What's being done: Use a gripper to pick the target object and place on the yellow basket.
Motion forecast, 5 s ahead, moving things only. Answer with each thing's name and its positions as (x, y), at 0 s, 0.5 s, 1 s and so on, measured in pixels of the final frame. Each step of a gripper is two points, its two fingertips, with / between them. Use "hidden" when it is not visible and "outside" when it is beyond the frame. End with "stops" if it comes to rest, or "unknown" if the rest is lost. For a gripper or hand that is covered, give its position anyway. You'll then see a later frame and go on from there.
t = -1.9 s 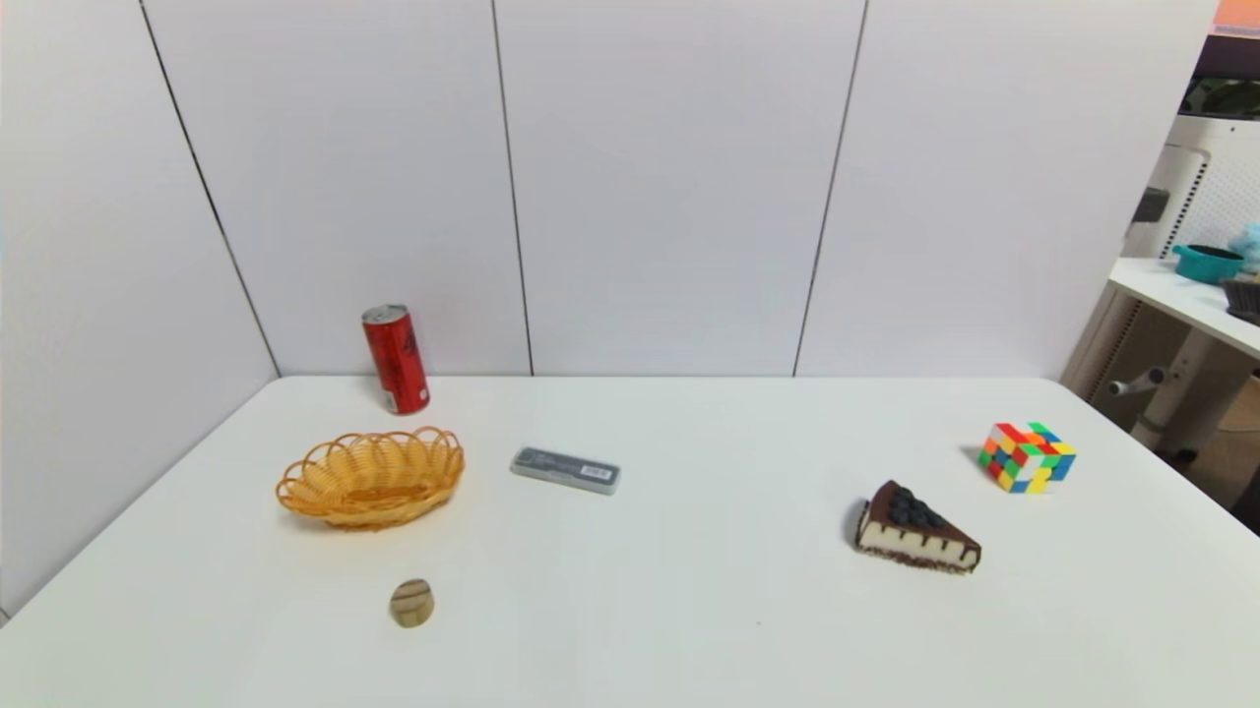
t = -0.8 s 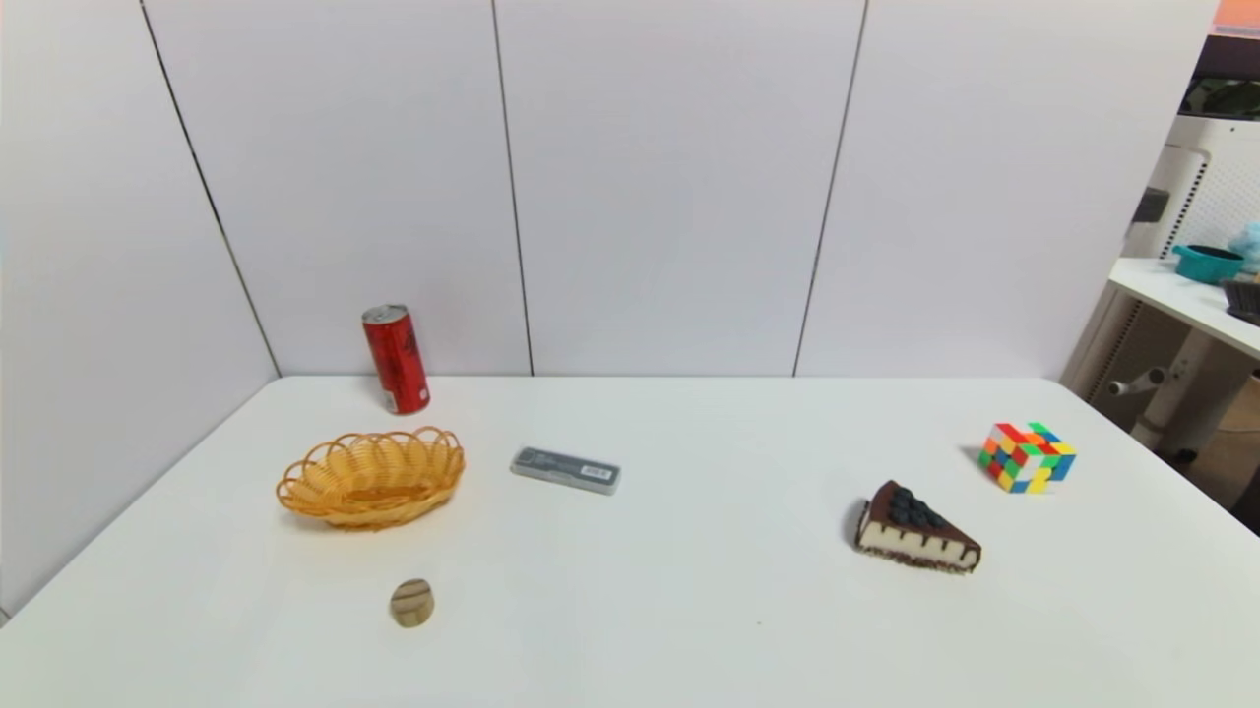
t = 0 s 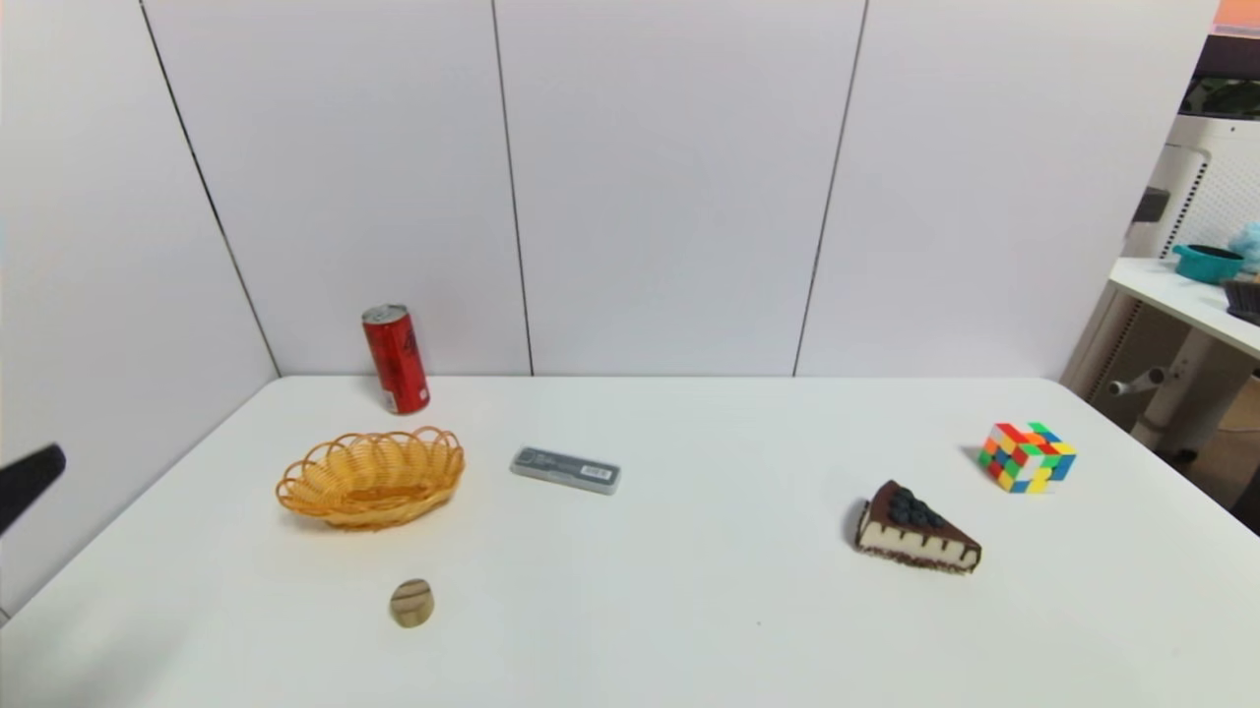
red soda can: (396, 360) (396, 360) (396, 360) (396, 360) (396, 360) (396, 360) (396, 360) (394, 356) (389, 347) (365, 276) (358, 293)
robot's left gripper: outside/(18, 433) outside/(141, 187) (202, 197)/(315, 200) (303, 255)/(389, 257) (318, 296)/(396, 295) (337, 321)/(409, 317) (354, 332)/(422, 329) (368, 337)/(421, 334) (376, 337)/(414, 335) (351, 257)/(393, 256) (360, 256)/(396, 262)

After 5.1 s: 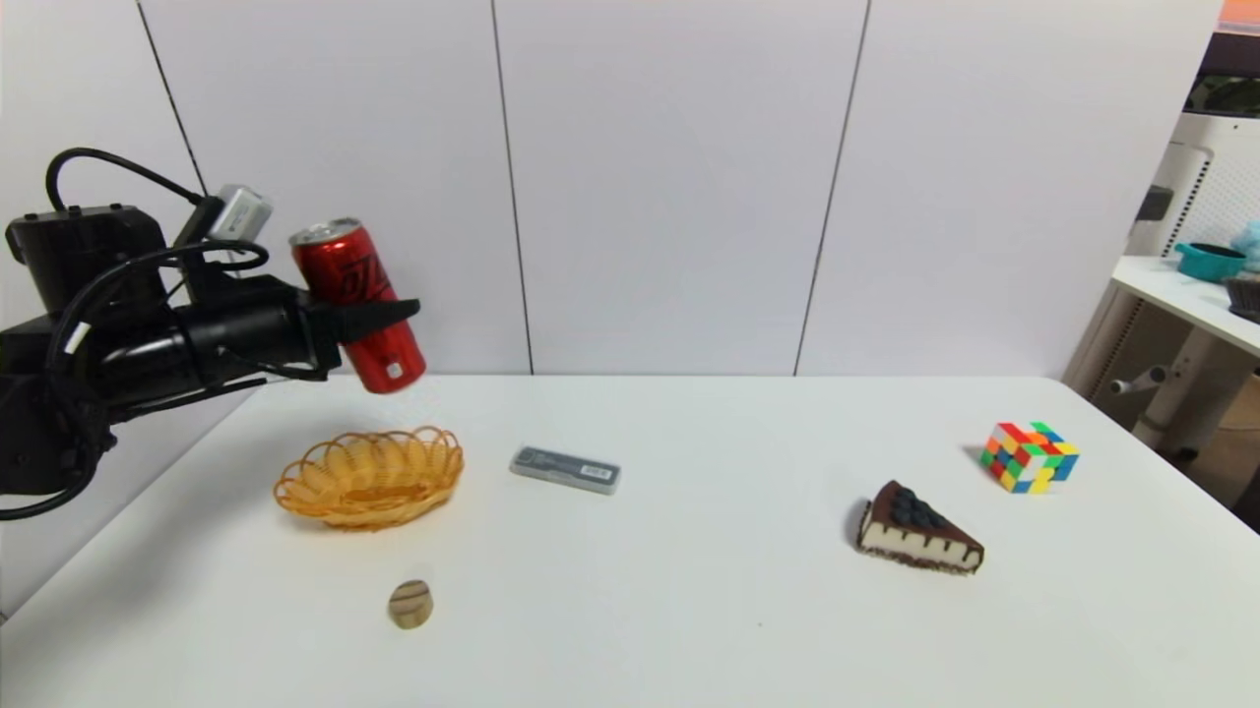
red soda can: (358, 305) (358, 343) (358, 382) (359, 415) (362, 427) stops
robot's left gripper: (371, 274)/(402, 283) (373, 323)/(403, 339) (362, 358)/(391, 374) (372, 387)/(401, 403) (376, 397)/(406, 415) (364, 380)/(407, 405) (273, 273)/(340, 296) outside/(121, 260) outside/(12, 554) outside outside

